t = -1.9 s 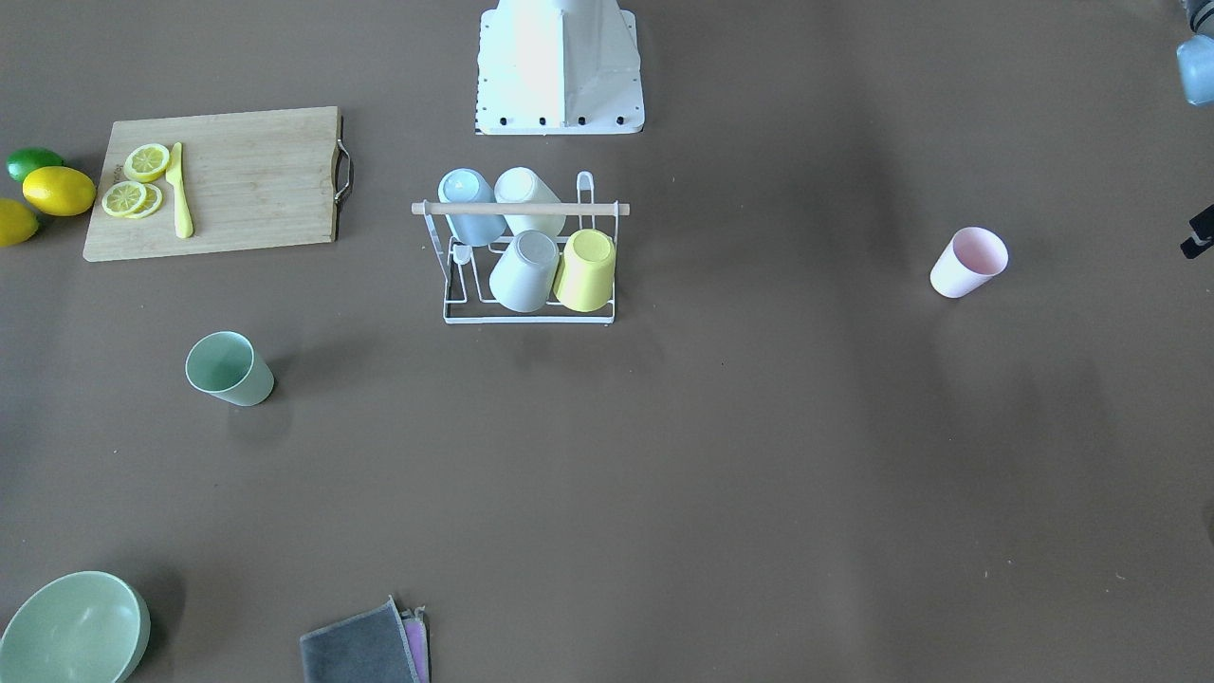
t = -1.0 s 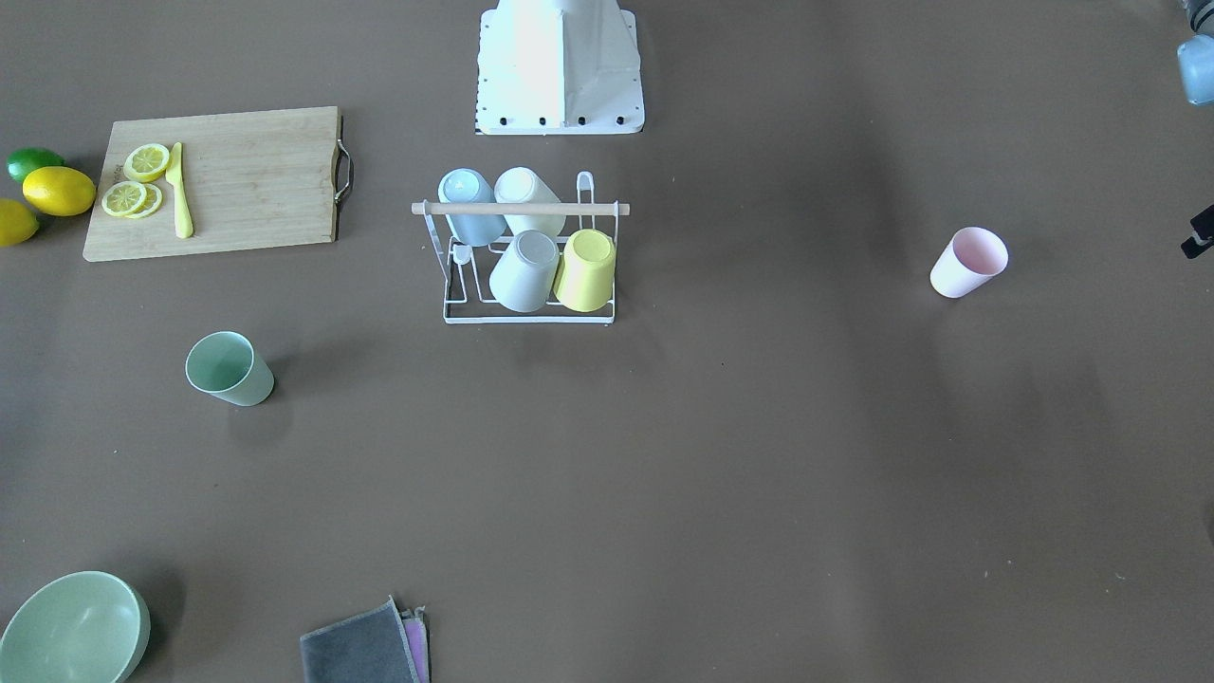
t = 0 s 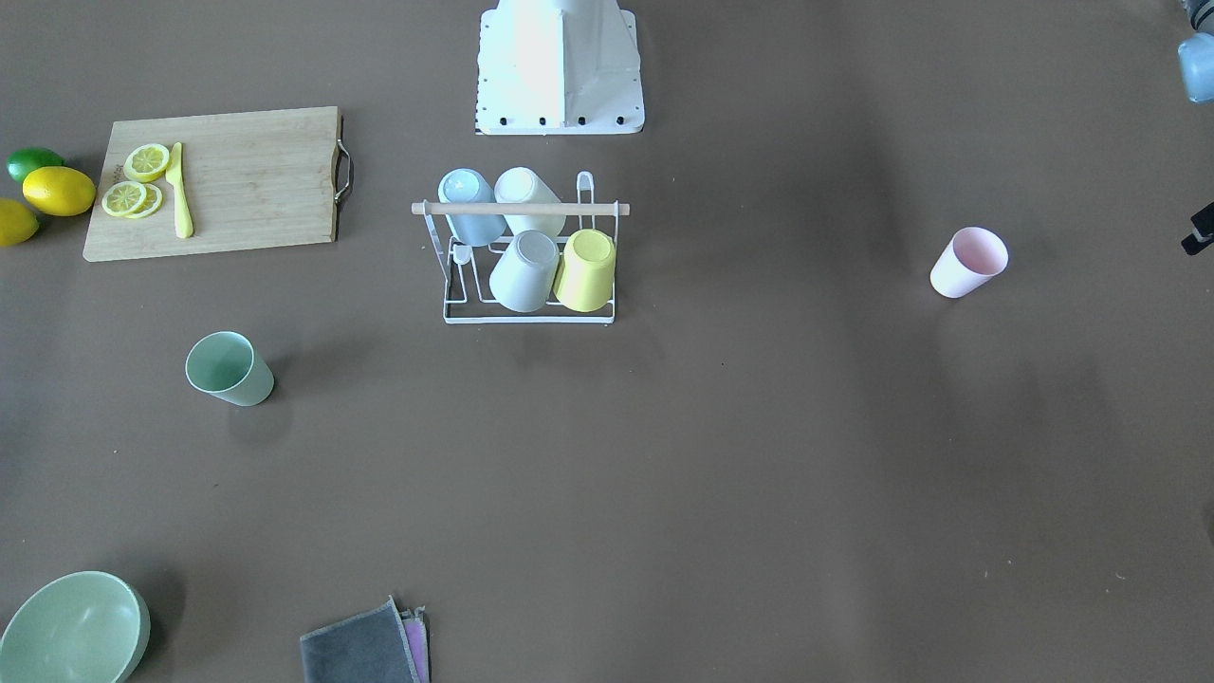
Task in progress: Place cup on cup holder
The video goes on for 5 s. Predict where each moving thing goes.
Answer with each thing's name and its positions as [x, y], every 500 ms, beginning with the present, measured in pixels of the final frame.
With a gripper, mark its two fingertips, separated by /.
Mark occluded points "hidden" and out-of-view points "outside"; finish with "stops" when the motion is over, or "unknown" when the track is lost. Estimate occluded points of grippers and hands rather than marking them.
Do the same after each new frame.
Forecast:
robot's left gripper: outside/[1187, 248] outside/[1185, 262] outside/[1162, 306] outside/[1140, 307] [1131, 310]/[1058, 312] [1061, 321]/[993, 307] [1013, 315]/[950, 298] [981, 305]/[921, 292] [963, 290]/[905, 275] [971, 283]/[913, 264] [975, 283]/[917, 263]
robot's right gripper: outside outside outside outside outside outside [53, 296]/outside [159, 335]/[80, 389] [232, 341]/[172, 402] [260, 340]/[209, 400] [262, 336]/[226, 399]

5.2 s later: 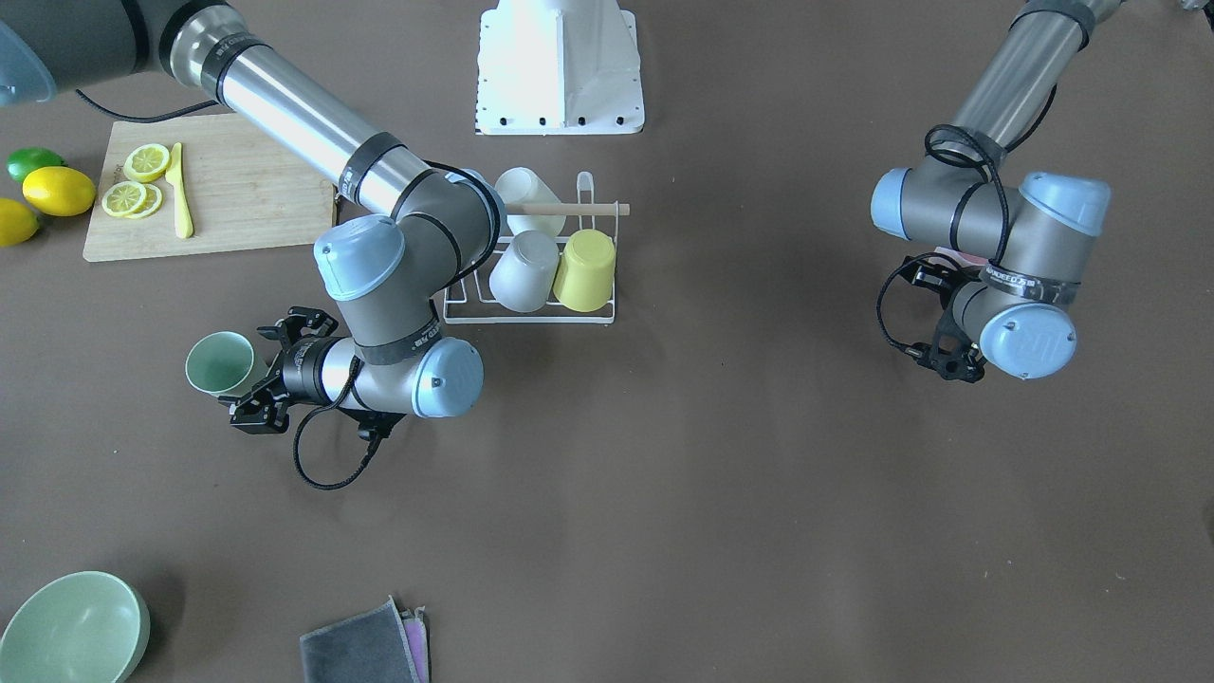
pink cup: [967, 262] hidden hidden hidden hidden hidden hidden hidden [1116, 264] [1128, 307] [1127, 333]
robot's left gripper: [975, 282]/[918, 262] [979, 277]/[921, 256] [982, 273]/[924, 253] [985, 274]/[927, 252] [983, 273]/[927, 251] [977, 268]/[939, 249] [994, 253]/[956, 233] [1049, 262]/[1006, 242] [1133, 285]/[1081, 265] [1147, 338]/[1093, 315] [1151, 389]/[1094, 362]
robot's right gripper: [263, 336]/[229, 399] [263, 345]/[233, 409] [257, 351]/[227, 415] [246, 353]/[214, 420] [239, 340]/[205, 407] [230, 341]/[195, 407] [224, 340]/[188, 407] [232, 333]/[194, 399] [219, 336]/[170, 400] [229, 348]/[167, 403] [251, 353]/[185, 405]

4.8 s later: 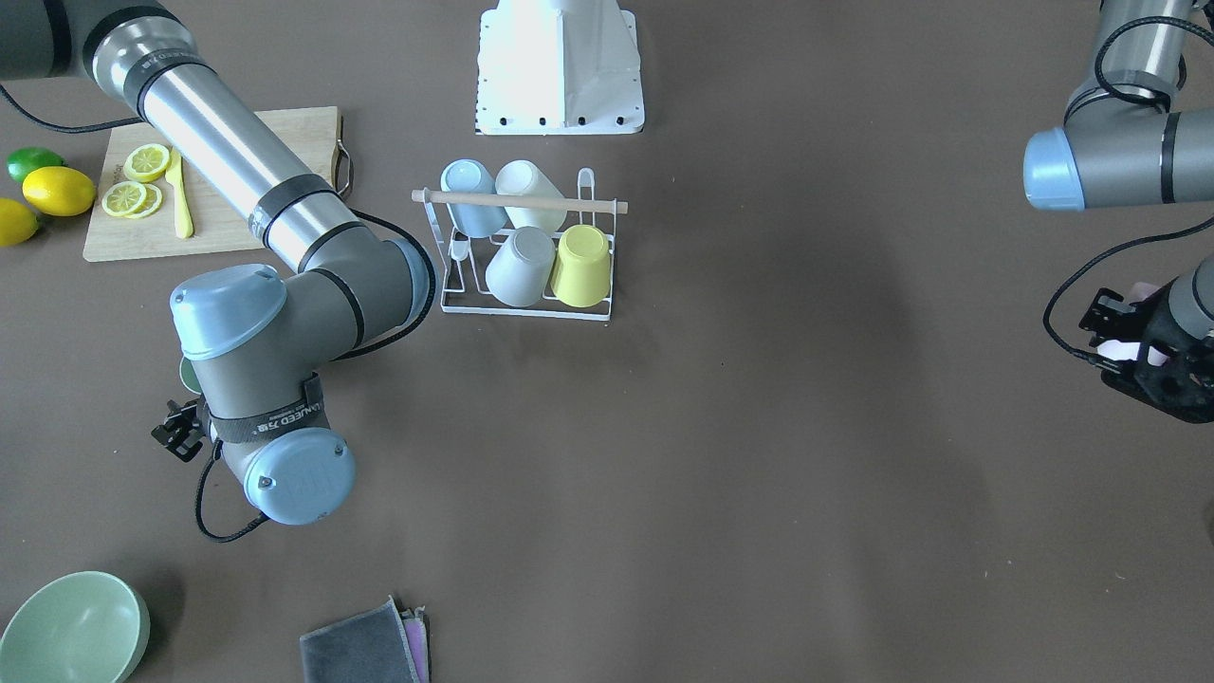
pink cup: [1134, 330] [1119, 337] [1103, 344] [1068, 319] [1029, 287] [987, 256] [913, 234] [839, 212] [768, 190] [727, 171] [686, 152]
robot's left gripper: [1154, 365]/[1098, 340] [1137, 390]/[1081, 361] [1102, 379]/[1050, 348] [1059, 369]/[1008, 331] [1019, 334]/[972, 291] [984, 305]/[942, 258] [904, 283]/[860, 236] [822, 247]/[780, 200] [771, 230]/[730, 184] [713, 203]/[675, 157] [665, 179]/[631, 133]
robot's right gripper: [246, 351]/[182, 404] [249, 361]/[183, 413] [255, 371]/[190, 420] [264, 369]/[199, 417] [268, 364]/[206, 410] [266, 361]/[205, 407] [264, 357]/[204, 402] [264, 352]/[205, 397] [261, 350]/[204, 393] [238, 353]/[193, 386] [201, 348]/[150, 382]

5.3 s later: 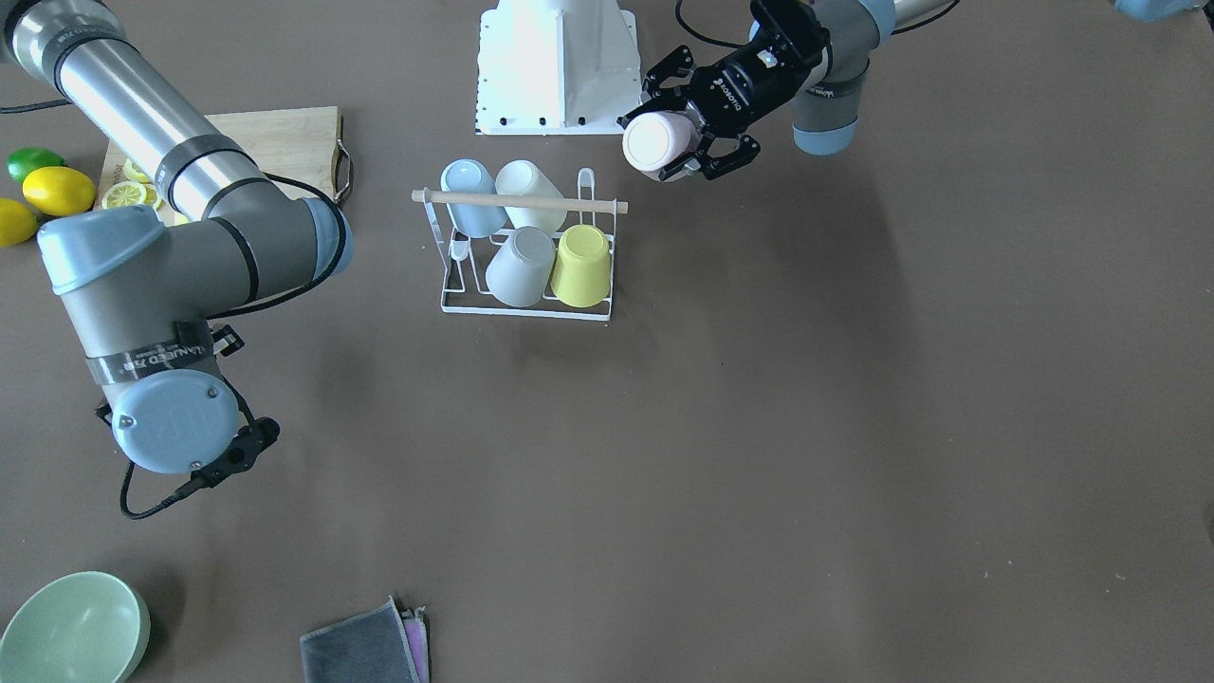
green cup: hidden hidden [135, 343] [138, 343] [145, 342] [136, 336] [146, 317] [174, 286] [274, 251] [413, 214] [460, 233]
pink cup: [660, 140] [621, 136] [583, 131] [564, 130] [562, 133] [563, 137] [565, 142] [566, 149] [574, 167] [584, 189] [589, 195]
robot's left gripper: [639, 161]/[607, 114] [596, 138]/[568, 91] [568, 152]/[541, 107] [554, 167]/[526, 124] [556, 167]/[528, 125] [558, 170]/[530, 128] [559, 175]/[532, 135] [561, 180]/[533, 141] [567, 186]/[538, 149] [577, 194]/[545, 158] [590, 184]/[548, 137]
robot's right gripper: [187, 323]/[133, 358] [160, 294]/[107, 332] [166, 315]/[124, 360] [184, 322]/[148, 373] [192, 318]/[159, 376] [180, 319]/[143, 380] [181, 293]/[136, 354] [209, 273]/[156, 335] [332, 230]/[284, 292] [475, 196]/[436, 252] [506, 233]/[467, 281]

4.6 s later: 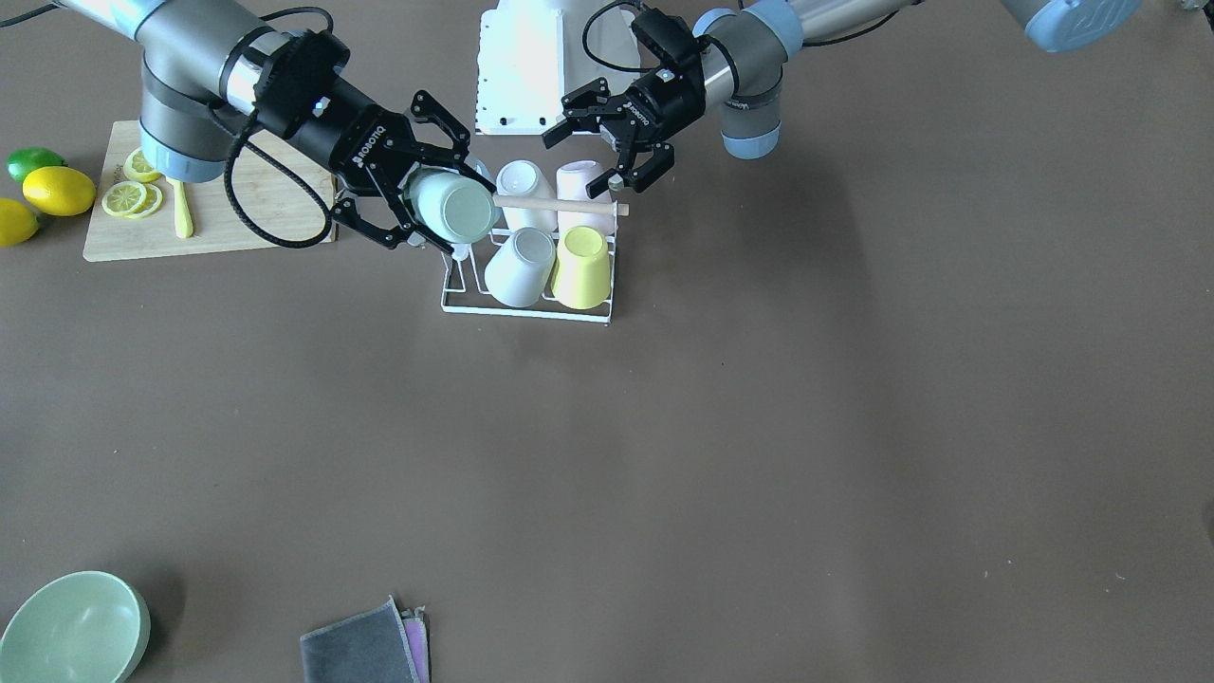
green cup: [450, 205] [463, 243] [469, 241] [474, 235] [477, 229] [473, 226] stops
robot's left gripper: [584, 193]/[544, 149] [594, 177]/[552, 128] [619, 162]/[575, 113] [649, 222]/[605, 174] [686, 283]/[639, 234] [761, 344]/[706, 298] [869, 379]/[810, 334] [950, 377]/[886, 334] [975, 381]/[908, 338] [984, 382]/[917, 342] [1032, 389]/[960, 352]
robot's right gripper: [495, 200]/[456, 254] [506, 242]/[467, 289] [520, 248]/[484, 294] [519, 239]/[485, 284] [517, 223]/[486, 270] [513, 211]/[486, 260] [510, 213]/[484, 262] [511, 210]/[486, 260] [495, 220]/[470, 271] [508, 211]/[485, 261] [502, 215]/[480, 264]

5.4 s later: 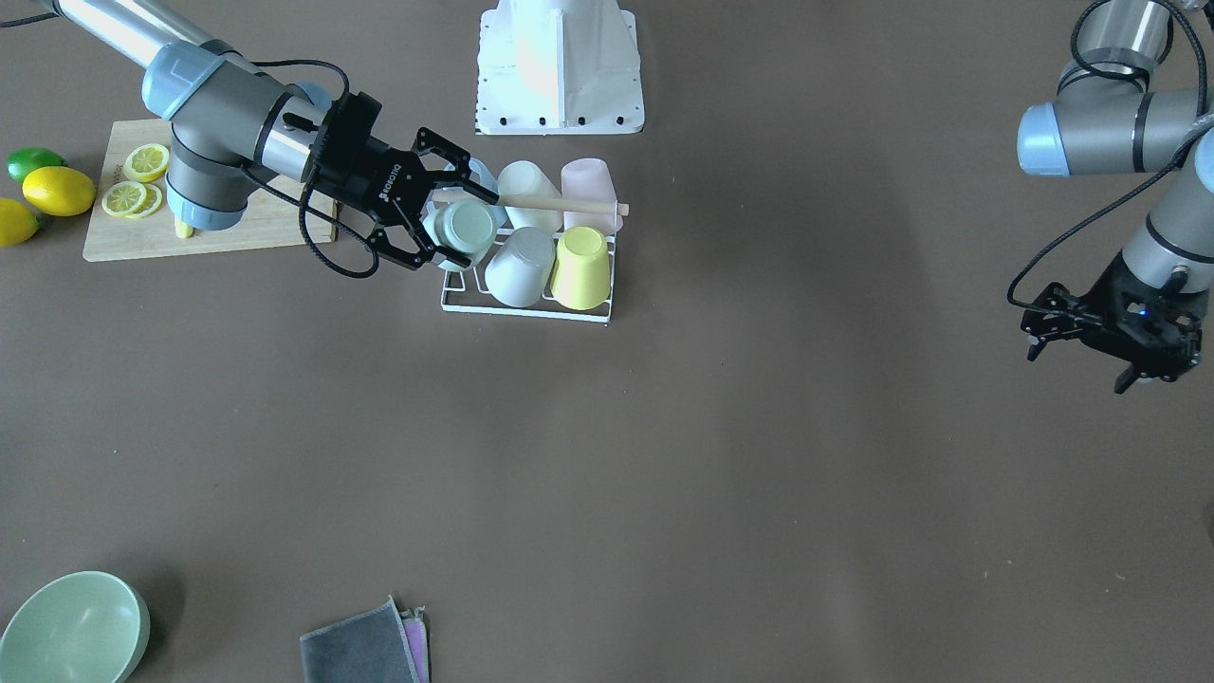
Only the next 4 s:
green cup: [459, 231] [460, 261] [461, 271] stops
robot's left gripper: [1112, 387]/[1033, 357] outside/[1142, 343] outside outside outside outside outside outside outside
robot's right gripper: [500, 207]/[474, 263] [498, 196]/[466, 265] [457, 206]/[421, 278] [300, 257]/[244, 324] [136, 336]/[49, 364] [25, 283]/outside outside outside outside

